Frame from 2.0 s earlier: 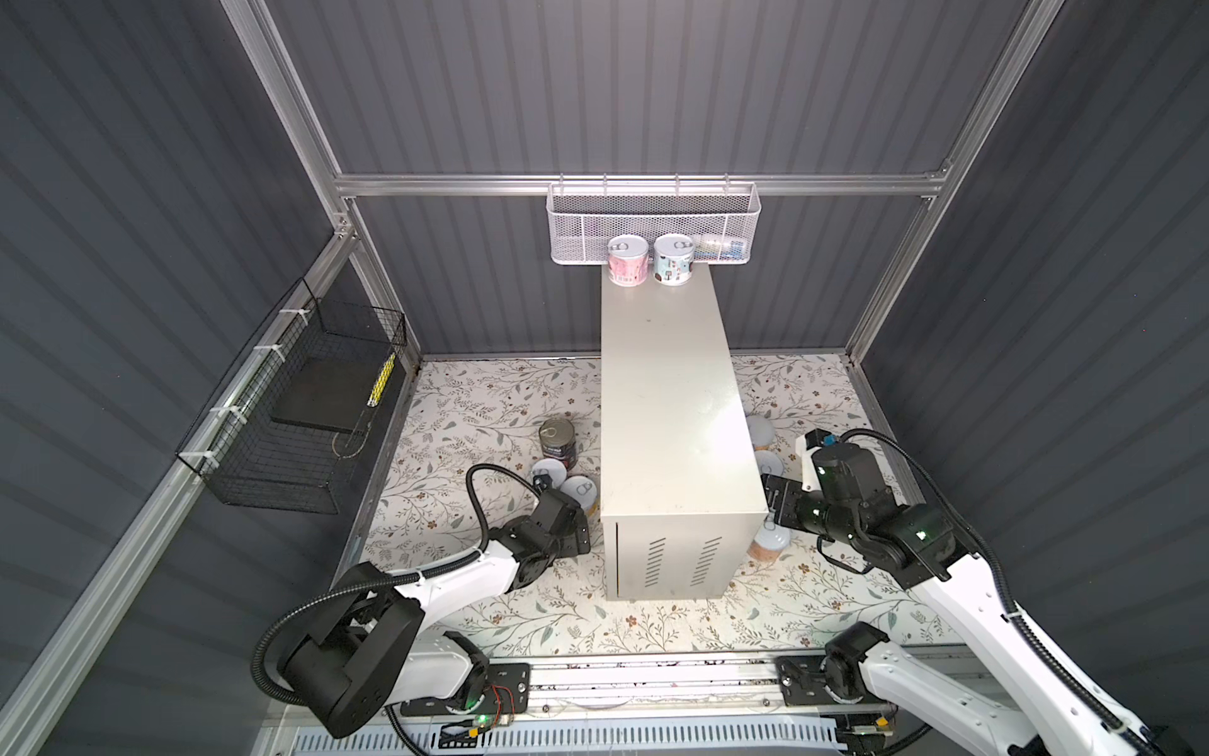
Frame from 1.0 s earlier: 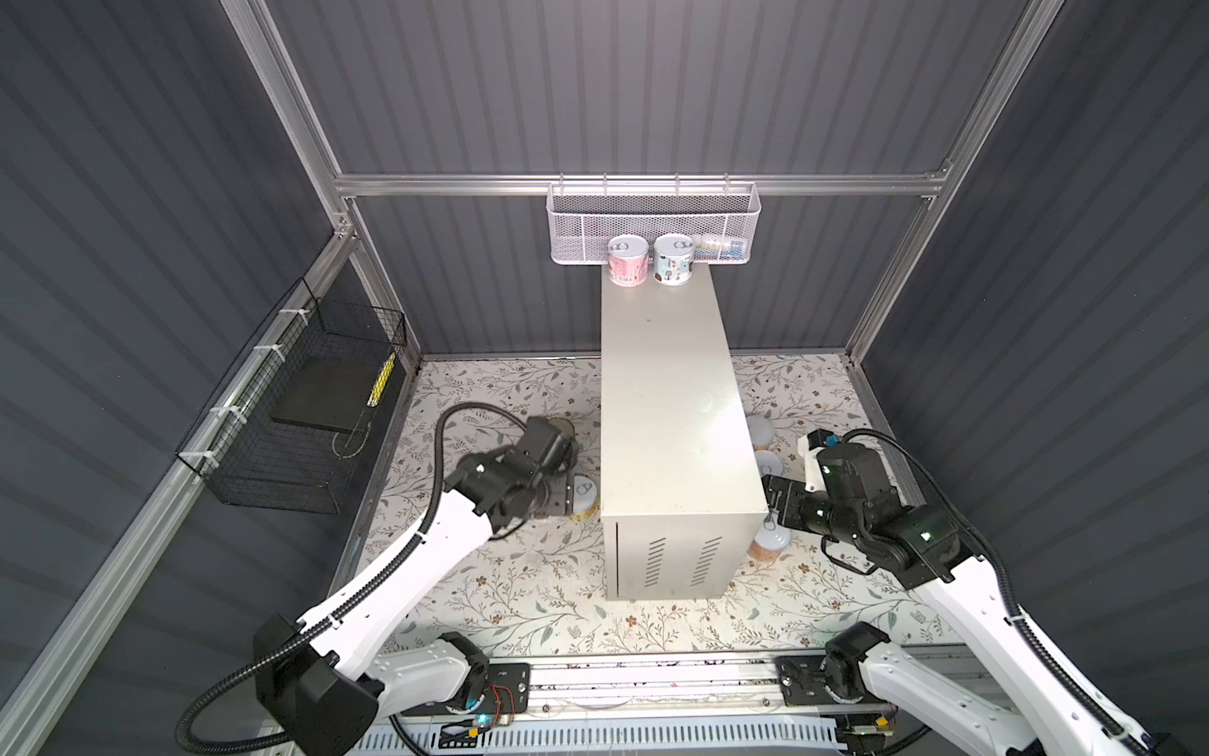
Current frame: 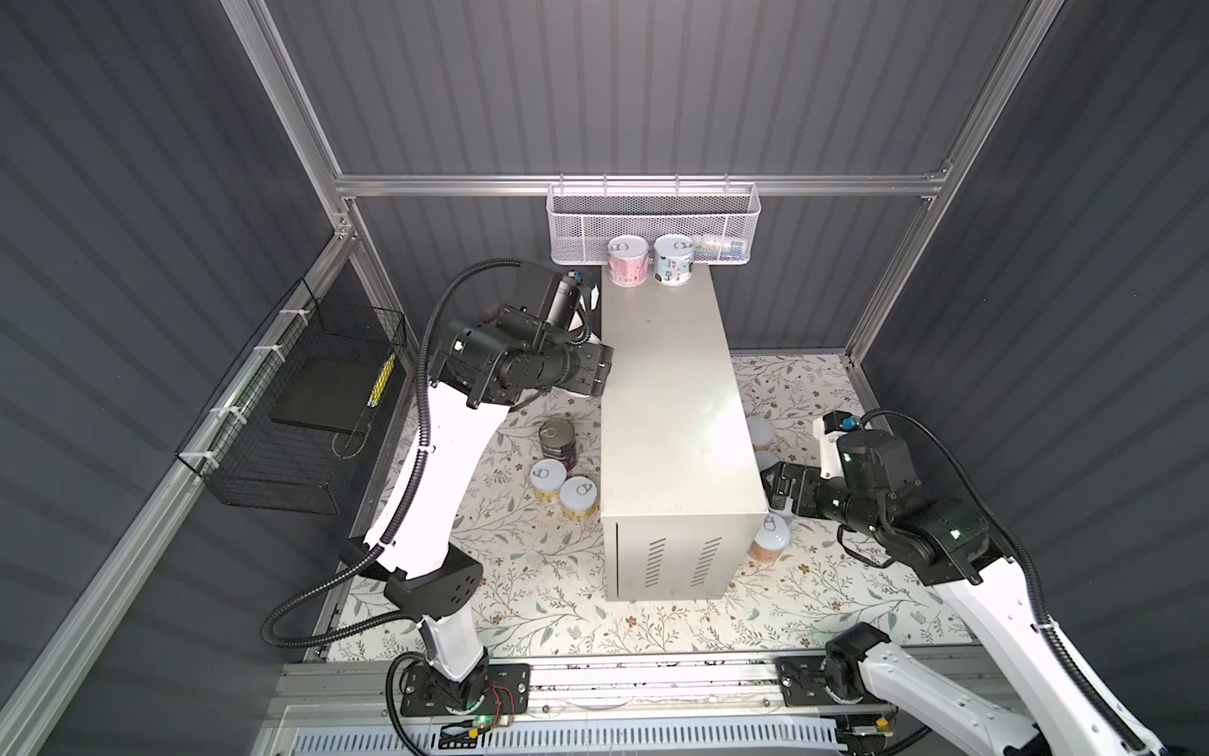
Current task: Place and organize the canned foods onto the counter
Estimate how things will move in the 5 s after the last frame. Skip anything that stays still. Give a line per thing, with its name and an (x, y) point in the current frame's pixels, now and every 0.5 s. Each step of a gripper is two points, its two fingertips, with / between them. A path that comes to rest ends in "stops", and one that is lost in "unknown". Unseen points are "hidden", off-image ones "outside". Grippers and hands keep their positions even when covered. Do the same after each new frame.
teal and white can: hidden hidden hidden (631, 365) (634, 359) (640, 350) (648, 330) (648, 306) (645, 293) stops
robot's left gripper: (561, 355)/(604, 366) (596, 350)/(637, 364) (610, 351)/(649, 365) (616, 338)/(668, 357) (608, 344)/(660, 364) (614, 361)/(647, 372) (627, 340)/(658, 349) (614, 318)/(648, 326) (599, 306)/(633, 312) (568, 315)/(620, 322) (549, 324)/(600, 329)
robot's right gripper: (760, 470)/(809, 475) (768, 461)/(817, 467) (768, 460)/(818, 466) (761, 455)/(809, 461) (756, 451)/(804, 457) (757, 449)/(804, 454) (752, 449)/(798, 455) (745, 443)/(790, 448) (750, 428)/(798, 433) (741, 340)/(790, 344) (697, 303)/(739, 305)

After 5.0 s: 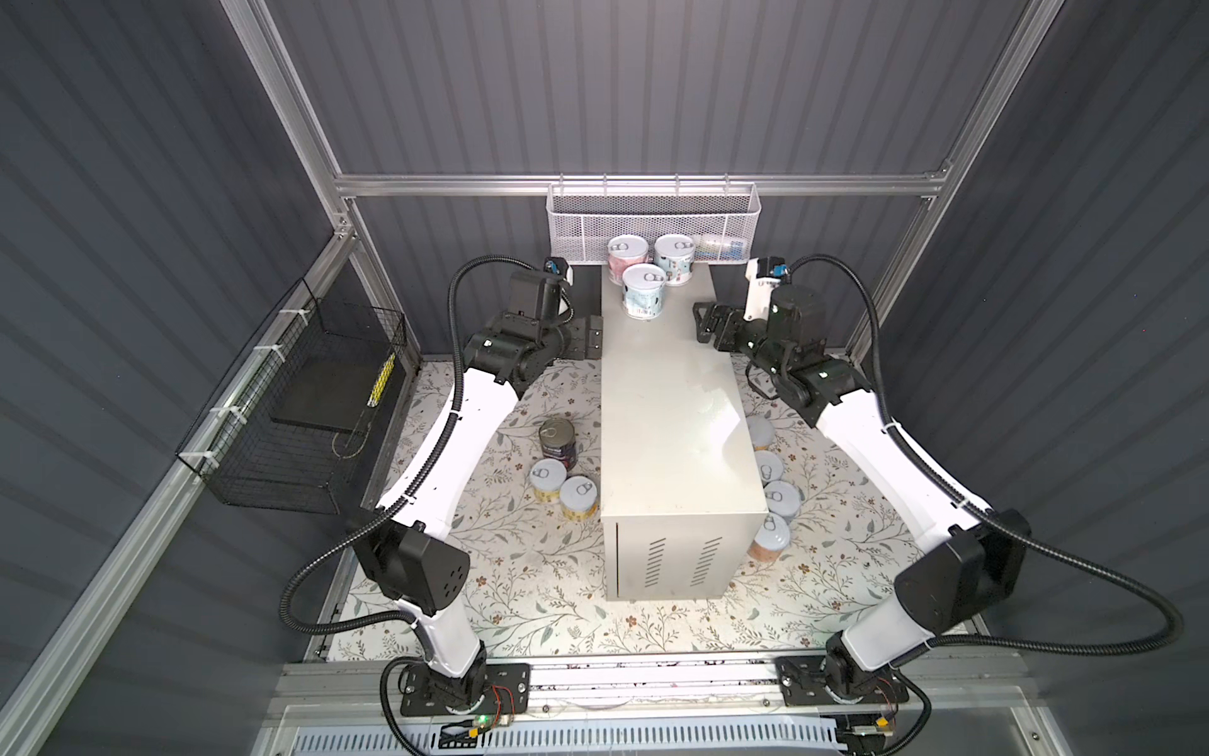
orange can: (769, 541) (769, 541) (769, 541) (769, 541) (769, 541) (769, 541) (769, 541) (769, 541) (774, 527) (786, 492) (800, 422)
robot's left gripper: (549, 324)/(600, 329) (548, 337)/(599, 344) (548, 336)/(598, 343) (523, 359)/(575, 365) (517, 458)/(566, 461) (529, 501)/(578, 504) (522, 482)/(572, 481) (529, 476)/(578, 475) stops
robot's right gripper: (697, 303)/(739, 305) (668, 283)/(709, 284) (658, 281)/(699, 280) (717, 280)/(767, 281) (807, 418)/(855, 429) (762, 498)/(807, 515) (751, 510)/(794, 529) (741, 522)/(782, 540) (744, 522)/(779, 536) (758, 500)/(793, 508) (785, 415)/(827, 412)

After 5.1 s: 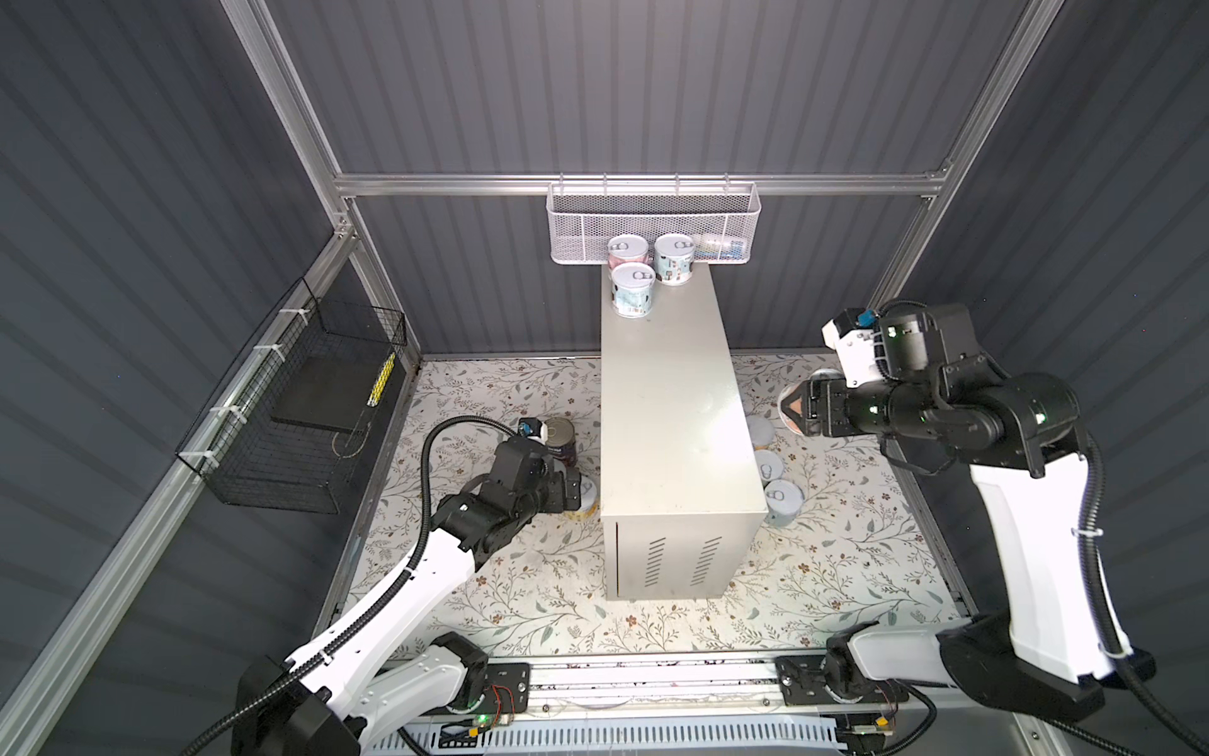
orange can: (803, 404) (743, 379) (711, 381) (707, 376) (707, 374) (703, 371) (689, 349) (688, 317) (684, 295) (679, 289) (678, 285)
robot's right gripper: (779, 403)/(820, 399) (706, 385)/(743, 372) (687, 390)/(723, 376) (676, 385)/(716, 369) (680, 385)/(724, 368) (691, 396)/(725, 383) (680, 367)/(710, 359) (679, 325)/(709, 319) (674, 304)/(702, 299) (672, 298)/(700, 294) (670, 295)/(698, 291)

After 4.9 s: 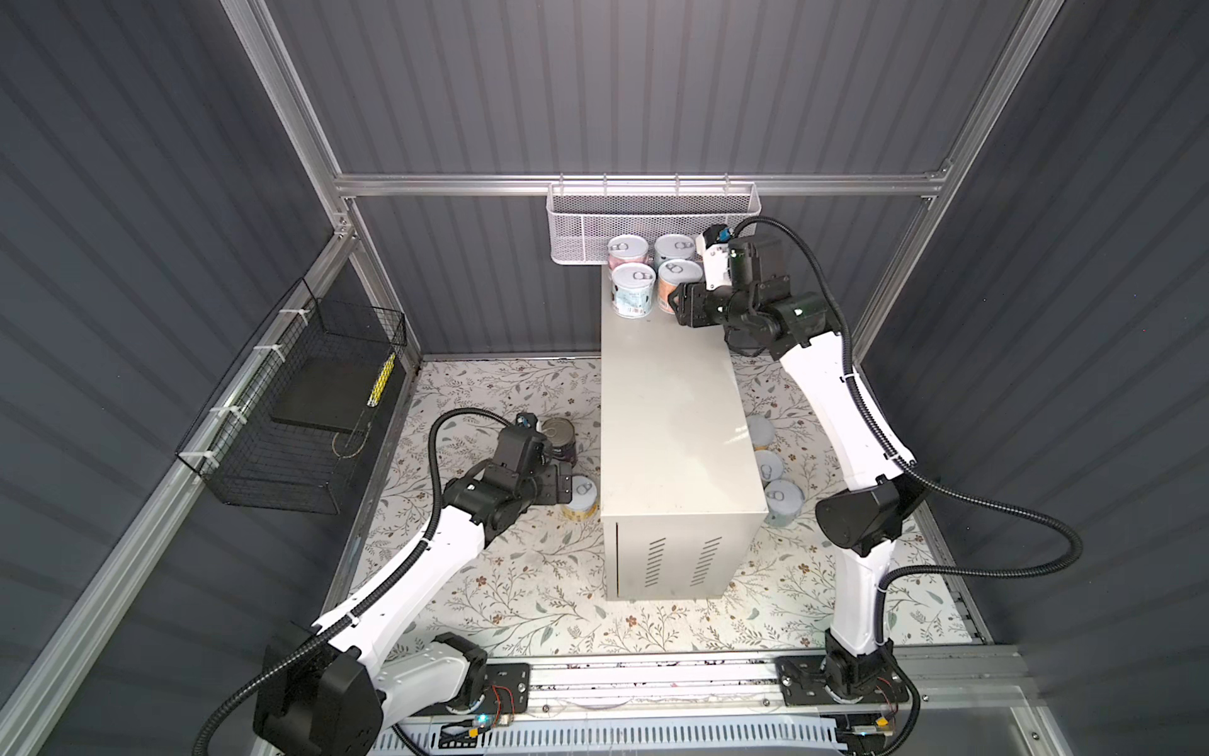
light blue and white can: (780, 503) (780, 503) (780, 503) (780, 503) (780, 503) (780, 503) (780, 503) (780, 501) (808, 414) (738, 368) (716, 364)
robot's right gripper: (670, 295)/(698, 291) (683, 304)/(719, 299) (755, 358)/(801, 359) (773, 461)/(819, 475) (768, 482)/(816, 498) (761, 481)/(806, 495) (755, 491)/(794, 501) (756, 496)/(788, 504) (788, 410)/(825, 412) (713, 361)/(749, 350) (689, 373)/(724, 361)

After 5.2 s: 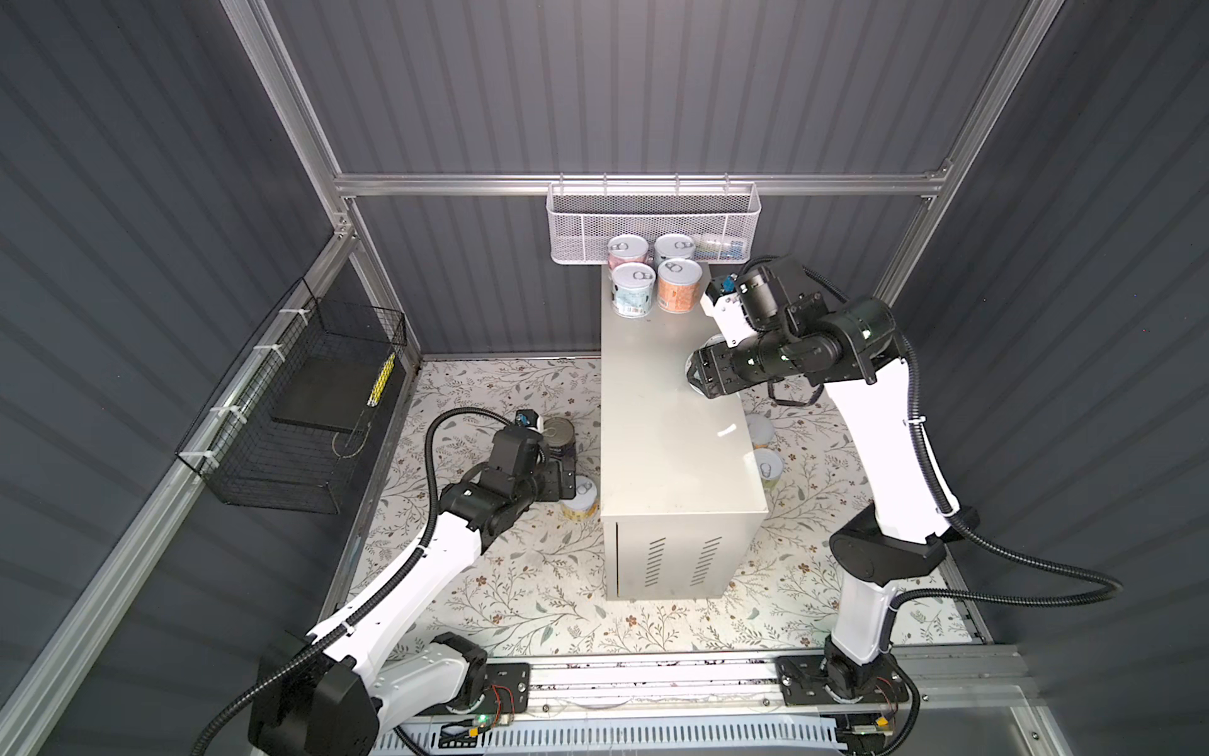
light blue and white can: (712, 367) (710, 370) (710, 369) (707, 359) (694, 327) (686, 314) stops
robot's left gripper: (524, 468)/(572, 468) (524, 468)/(572, 468) (522, 468)/(570, 468) (522, 469)/(570, 469) (523, 471)/(572, 471) (522, 473)/(570, 473) (523, 493)/(570, 490) (552, 506)/(597, 507) (558, 504)/(599, 502) (561, 495)/(595, 491) (550, 504)/(585, 502)
robot's right gripper: (688, 375)/(724, 362) (674, 365)/(722, 347) (705, 388)/(752, 370) (701, 380)/(729, 372) (682, 338)/(711, 333) (679, 324)/(709, 319) (721, 371)/(756, 364) (725, 393)/(769, 386) (729, 395)/(774, 388) (725, 401)/(767, 393) (734, 406)/(776, 399)

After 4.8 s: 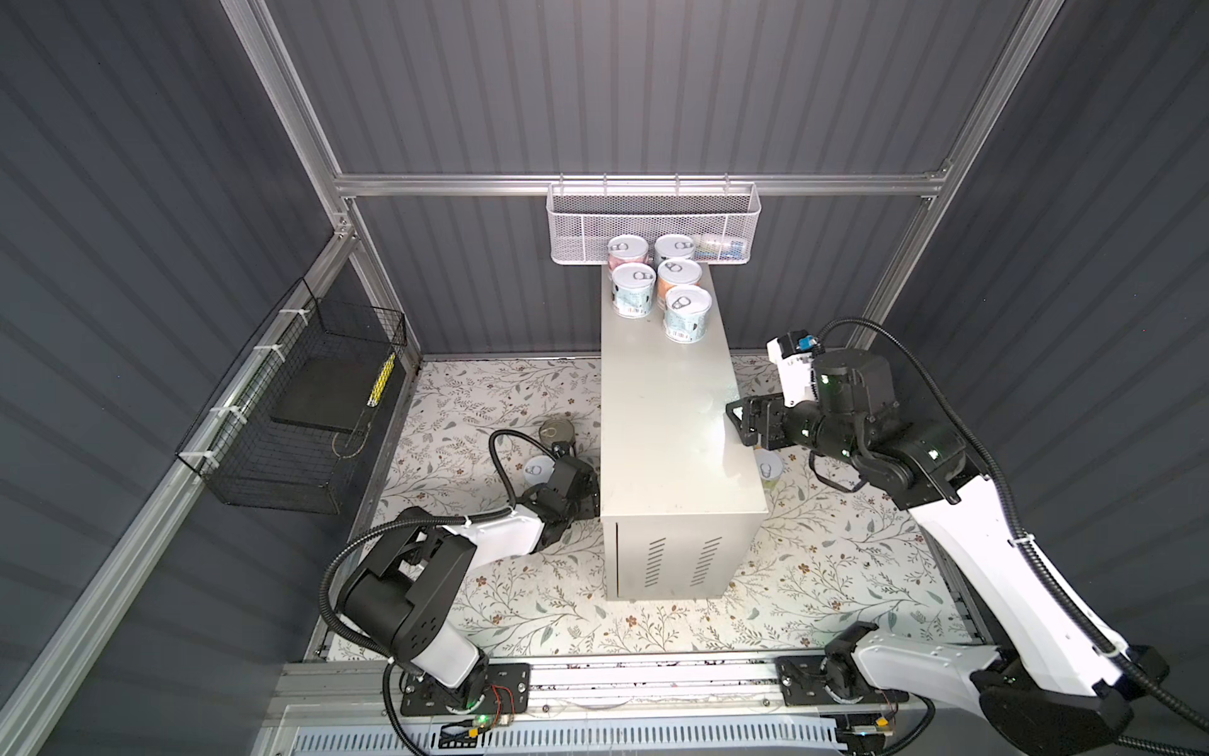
robot's left gripper: (559, 494)/(593, 491) (537, 470)/(575, 468) (526, 377)/(571, 383) (573, 329)/(616, 339) (606, 327)/(647, 338) (615, 331)/(654, 342) (609, 349)/(651, 362) (607, 355)/(653, 371) (603, 363)/(637, 373) (604, 348)/(638, 357) (605, 339)/(639, 348)
robot's right gripper: (727, 404)/(768, 396) (780, 415)/(825, 411) (797, 428)/(844, 427) (806, 423)/(856, 423) (815, 415)/(867, 414) (802, 414)/(861, 413) (797, 411)/(854, 411) (795, 408)/(851, 408) (788, 408)/(842, 408) (783, 408)/(837, 407) (778, 406)/(831, 405)

